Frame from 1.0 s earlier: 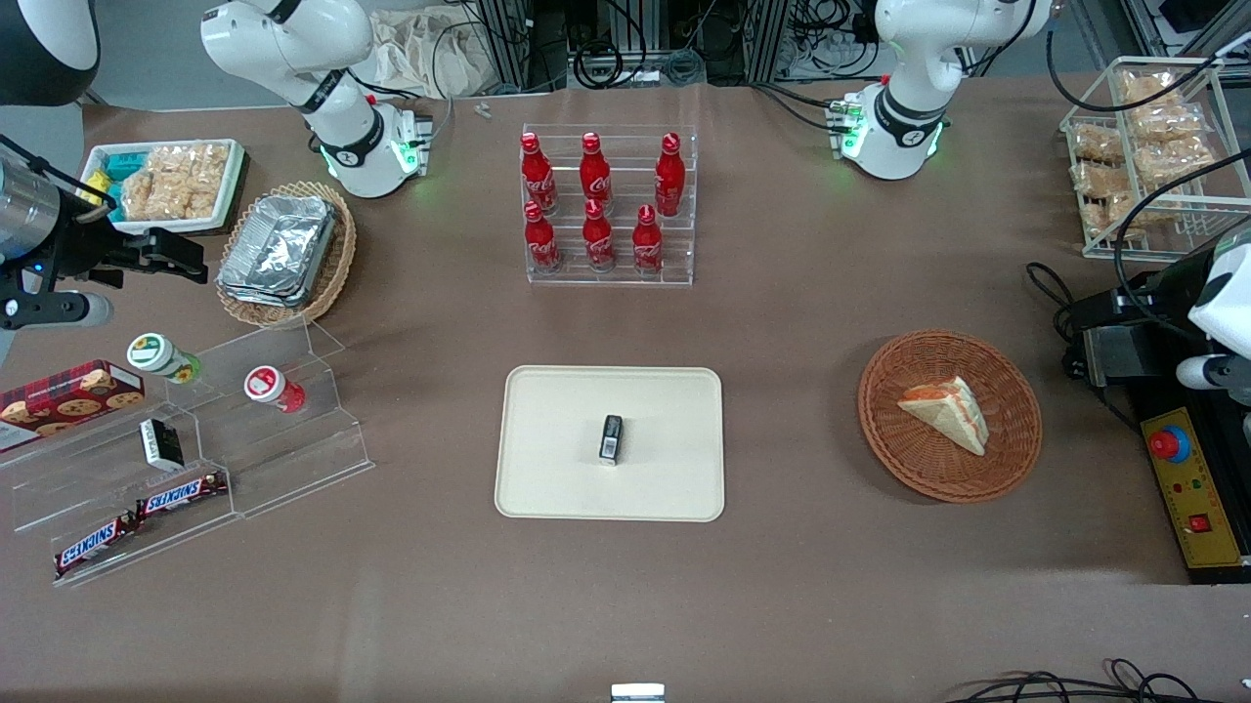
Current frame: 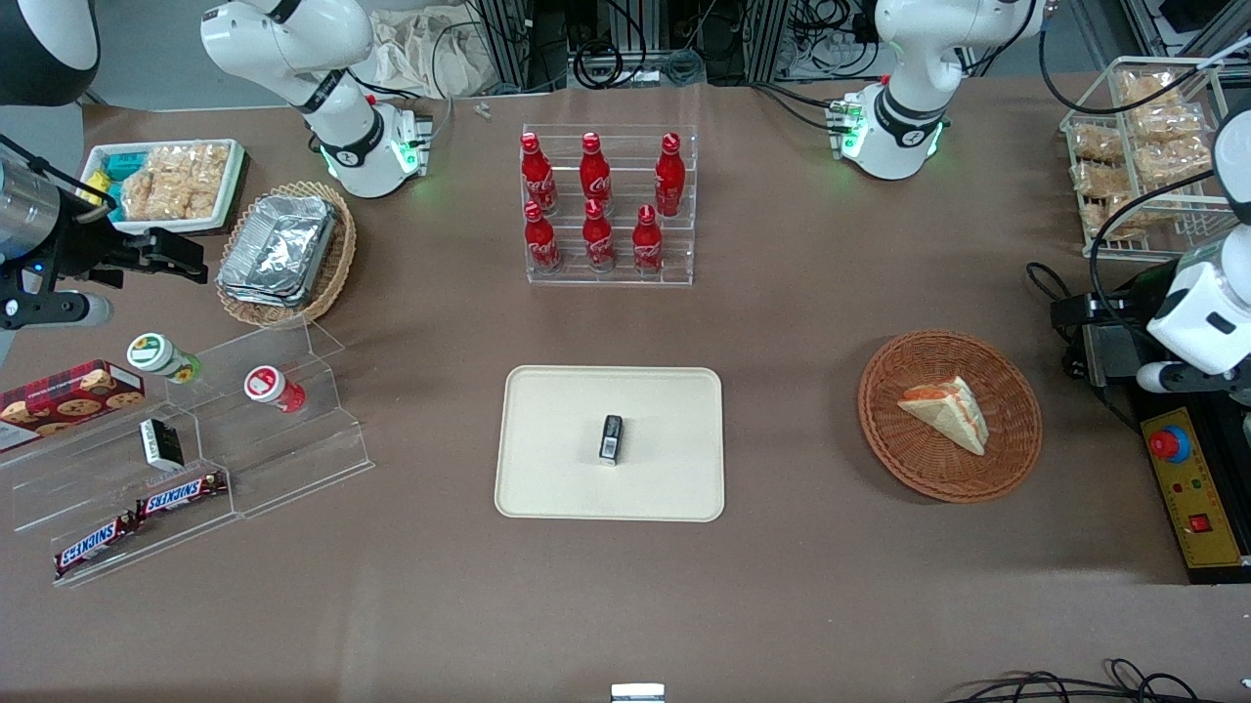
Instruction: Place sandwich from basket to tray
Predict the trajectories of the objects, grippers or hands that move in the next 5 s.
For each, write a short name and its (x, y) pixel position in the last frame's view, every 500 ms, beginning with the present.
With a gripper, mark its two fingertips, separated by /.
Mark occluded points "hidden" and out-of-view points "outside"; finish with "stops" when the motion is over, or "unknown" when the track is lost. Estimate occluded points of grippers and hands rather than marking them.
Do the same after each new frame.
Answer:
wrapped triangular sandwich: (948, 412) (948, 412) (948, 412) (948, 412) (948, 412) (953, 397) (961, 375) (969, 353) (912, 342) (818, 352) (750, 399)
gripper: (1055, 332)/(1129, 327) (1021, 342)/(1088, 335) (969, 366)/(1025, 345) (967, 408)/(1000, 366) (962, 428)/(981, 380) (953, 424)/(970, 378) (957, 413)/(963, 397) (991, 360)/(996, 349) (922, 332)/(930, 325) (817, 329)/(827, 325) (744, 375)/(753, 373)

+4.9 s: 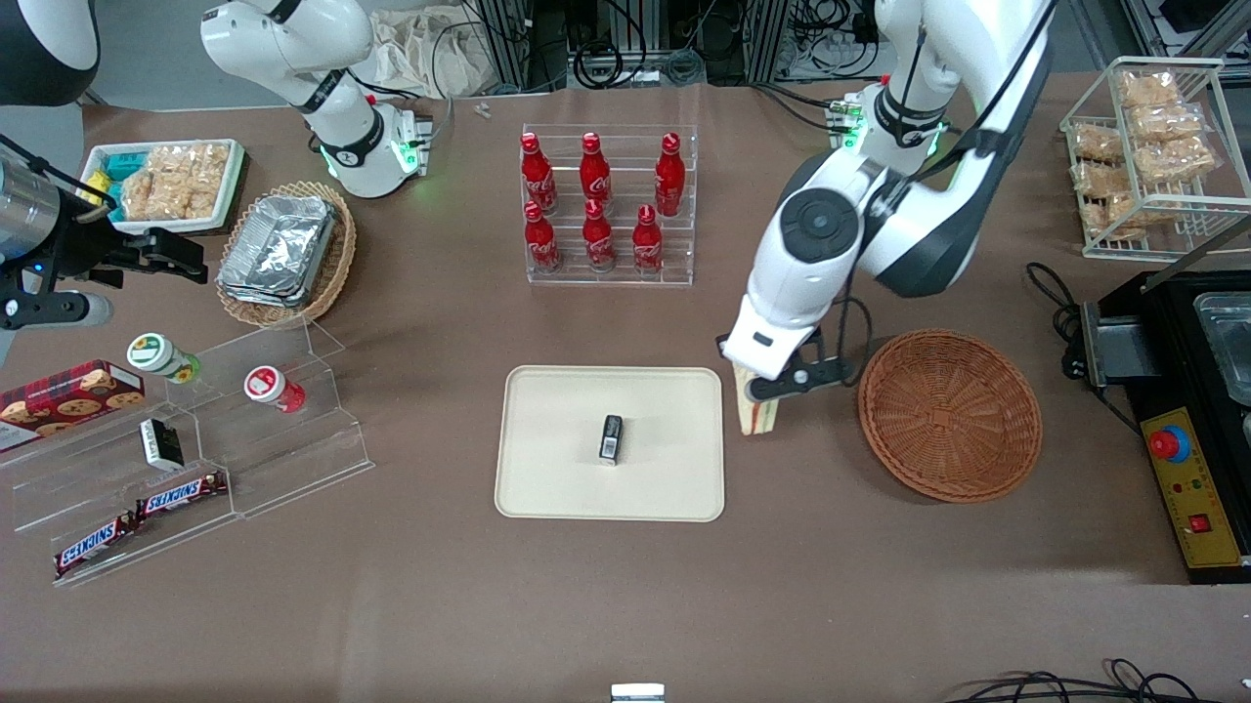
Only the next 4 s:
wrapped triangular sandwich: (754, 394) (722, 424) (701, 427) stops
gripper: (753, 368)/(762, 366) (718, 405)/(726, 404) (698, 416)/(706, 415) (685, 415)/(713, 410) (699, 390)/(755, 379) (800, 335)/(868, 331) (929, 315)/(1004, 319) (997, 304)/(1075, 302) (1026, 305)/(1105, 299)

